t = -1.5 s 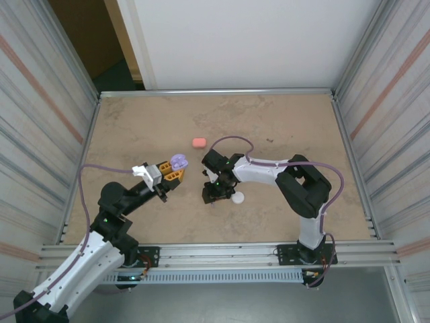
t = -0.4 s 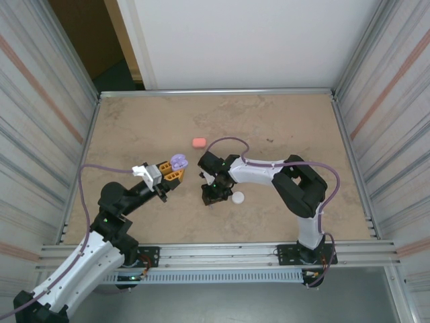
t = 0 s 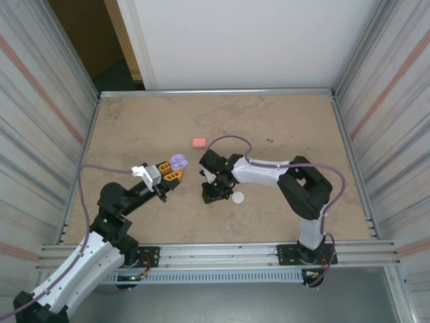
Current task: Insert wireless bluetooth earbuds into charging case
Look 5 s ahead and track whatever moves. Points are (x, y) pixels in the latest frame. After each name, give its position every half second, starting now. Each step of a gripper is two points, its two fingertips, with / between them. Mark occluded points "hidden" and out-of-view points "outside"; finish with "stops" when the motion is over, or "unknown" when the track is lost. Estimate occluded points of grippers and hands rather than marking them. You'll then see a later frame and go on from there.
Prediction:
purple charging case: (179, 161) (182, 159) (185, 157) (188, 155) (188, 155) (188, 154) (187, 154) (186, 154) (186, 154) (187, 154) (187, 151)
purple earbud: (212, 203) hidden hidden hidden hidden hidden hidden hidden hidden (191, 156) (191, 153)
robot's left gripper: (180, 165)/(183, 169) (183, 163)/(186, 167) (186, 159)/(189, 163) (189, 158)/(192, 162) stops
robot's right gripper: (207, 202)/(210, 201) (211, 178)/(214, 177) (215, 157)/(218, 156) (206, 149)/(209, 147) (194, 151)/(197, 149) (190, 150)/(193, 149) (189, 150)/(192, 149) (187, 153)/(191, 151) (189, 153)/(197, 148) (209, 145)/(222, 137) (225, 146)/(243, 136)

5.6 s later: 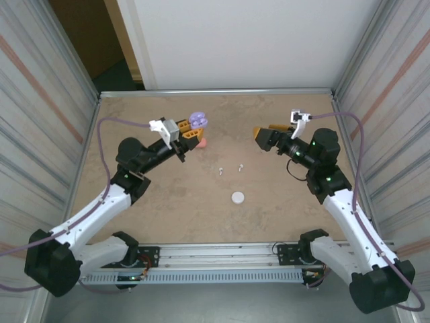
purple charging case: (198, 120) (208, 125) (218, 129) (218, 130) (218, 130) (218, 130) (217, 130) (217, 133) (218, 129) (220, 123) (221, 123)
purple earbud: (203, 122) (212, 127) (222, 132) (222, 132) (222, 132) hidden hidden hidden hidden hidden hidden
robot's left gripper: (199, 123)/(202, 128) (215, 121)/(216, 126) (219, 132)/(220, 137) (220, 134)/(220, 139) (220, 134)/(220, 139) (220, 134)/(220, 138) (219, 133)/(219, 137) (219, 133)/(219, 138) (218, 131)/(219, 135) (220, 122)/(221, 124) (220, 128)/(223, 129)
robot's right gripper: (255, 129)/(268, 127) (252, 134)/(260, 130) (232, 138)/(238, 133) (222, 136)/(228, 131) (218, 135)/(223, 130) (215, 136)/(220, 130) (215, 137)/(220, 129) (216, 139)/(221, 127) (218, 143)/(224, 129) (245, 132)/(259, 129) (252, 139)/(270, 142)

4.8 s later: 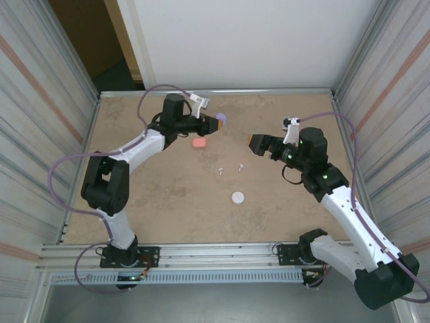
purple charging case: (220, 119) (222, 130) (224, 139) (228, 143) (230, 145) stops
robot's left gripper: (221, 122)/(223, 123) (221, 136)/(223, 136) (227, 143)/(229, 142) (228, 146)/(232, 145) (223, 145)/(230, 144) (217, 128)/(224, 127) (208, 125)/(216, 125) (205, 123)/(214, 123) stops
robot's right gripper: (250, 138)/(267, 140) (252, 140)/(270, 144) (252, 141)/(270, 145) (253, 145)/(272, 148) (256, 144)/(276, 146) (244, 169)/(264, 170) (233, 195)/(253, 191) (229, 202)/(247, 194) (230, 201)/(246, 194) (231, 202)/(245, 196) (234, 199)/(244, 194)

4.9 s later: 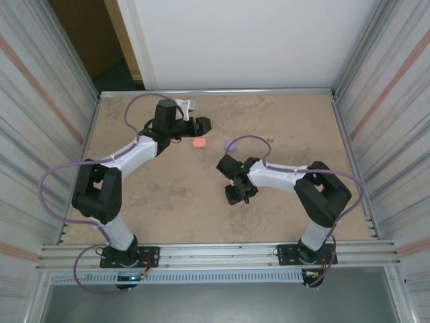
white round charging case: (238, 197) hidden hidden hidden hidden hidden hidden hidden (234, 132) (232, 138) (231, 140)
robot's left gripper: (205, 123)/(213, 123) (210, 122)/(217, 123) (220, 124)/(222, 128) (228, 133)/(229, 143) (236, 135)/(238, 146) (241, 139)/(244, 148) (245, 141)/(247, 147) (246, 143)/(247, 146) (233, 133)/(234, 136) (231, 138)/(231, 142) (230, 141)/(230, 145)
robot's right gripper: (234, 200)/(243, 196) (234, 171)/(244, 164) (241, 155)/(249, 144) (242, 150)/(248, 138) (240, 149)/(247, 136) (240, 148)/(247, 136) (240, 148)/(247, 135) (241, 149)/(249, 135) (246, 157)/(262, 133) (251, 149)/(262, 131) (240, 150)/(247, 131)

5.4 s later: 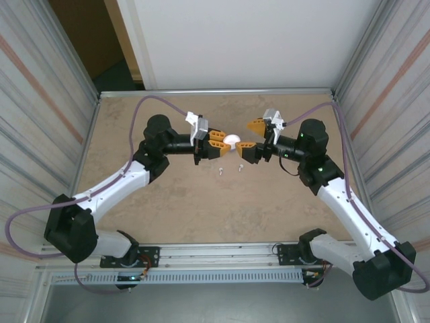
robot's left gripper: (230, 142)/(230, 146) (230, 140)/(230, 145) (231, 142)/(231, 146) (231, 142)/(231, 147) (229, 144)/(229, 149) (229, 146)/(229, 151) stops
robot's right gripper: (237, 144)/(246, 127) (236, 140)/(246, 124) (236, 134)/(247, 117) (243, 137)/(255, 117) (243, 157)/(249, 139) (236, 159)/(238, 143) (236, 154)/(237, 147) (236, 152)/(237, 148) (236, 152)/(237, 148) (236, 152)/(237, 147) (238, 156)/(243, 141)

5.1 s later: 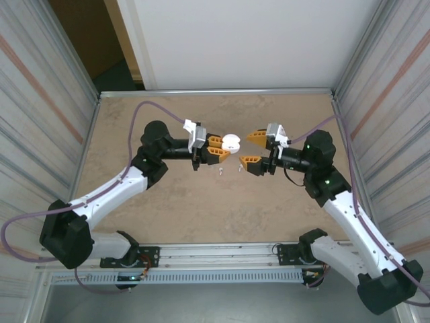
white round charging case: (230, 144) (215, 140) (211, 140) (210, 141) (210, 141) (211, 141) (211, 141) (212, 140) (214, 140) (217, 139) (219, 139)
robot's left gripper: (230, 147)/(230, 152) (213, 143)/(213, 148) (210, 144)/(211, 149) (210, 144)/(210, 149) (210, 144)/(211, 149) (210, 144)/(211, 149) (210, 144)/(211, 149) (211, 144)/(211, 149) (214, 143)/(214, 148) (218, 143)/(218, 148) (219, 142)/(220, 146)
robot's right gripper: (240, 157)/(246, 139) (238, 155)/(250, 150) (223, 160)/(233, 160) (217, 167)/(225, 167) (218, 170)/(225, 170) (218, 170)/(223, 170) (220, 170)/(223, 170) (227, 163)/(230, 163) (239, 151)/(242, 150) (242, 145)/(245, 142) (228, 136)/(231, 132)

